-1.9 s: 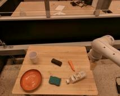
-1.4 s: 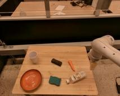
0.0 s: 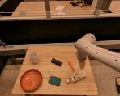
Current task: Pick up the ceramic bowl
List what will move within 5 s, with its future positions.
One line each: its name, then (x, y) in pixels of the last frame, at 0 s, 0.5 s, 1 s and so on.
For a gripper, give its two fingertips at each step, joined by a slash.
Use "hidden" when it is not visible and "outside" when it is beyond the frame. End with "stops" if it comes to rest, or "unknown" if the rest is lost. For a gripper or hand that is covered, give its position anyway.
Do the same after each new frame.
robot's right gripper: (81, 68)/(76, 55) (75, 68)/(69, 55) (69, 68)/(62, 56) (63, 68)/(55, 57) (60, 69)/(51, 59) (57, 70)/(46, 62) (54, 71)/(43, 64) (53, 72)/(41, 65) (52, 72)/(40, 67) (52, 72)/(40, 68) (52, 72)/(40, 69)

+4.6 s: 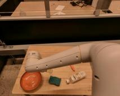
robot's right gripper: (52, 72)/(40, 68) (52, 71)/(40, 69) (52, 72)/(40, 70) (53, 72)/(40, 71) (53, 72)/(41, 72) (52, 73)/(41, 73) (51, 73)/(42, 74) (50, 73)/(42, 75) (49, 73)/(41, 75) (50, 72)/(40, 75) (50, 72)/(39, 76)

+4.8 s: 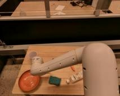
orange ceramic bowl: (29, 81) (28, 81) (26, 82) stops
robot's right gripper: (50, 72)/(40, 76) (50, 71)/(38, 76) (49, 71)/(37, 76) (48, 70)/(36, 76) (47, 70)/(36, 76) (47, 69)/(36, 76) (47, 69)/(36, 75) (46, 68)/(35, 75) (44, 69)/(37, 74) (42, 70)/(40, 72) (44, 69)/(36, 75)

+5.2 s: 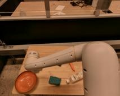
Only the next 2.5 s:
robot's right gripper: (43, 69)/(36, 75) (41, 71)/(38, 73) (40, 71)/(38, 73) (41, 71)/(37, 73) (41, 70)/(36, 74) (41, 70)/(36, 74)

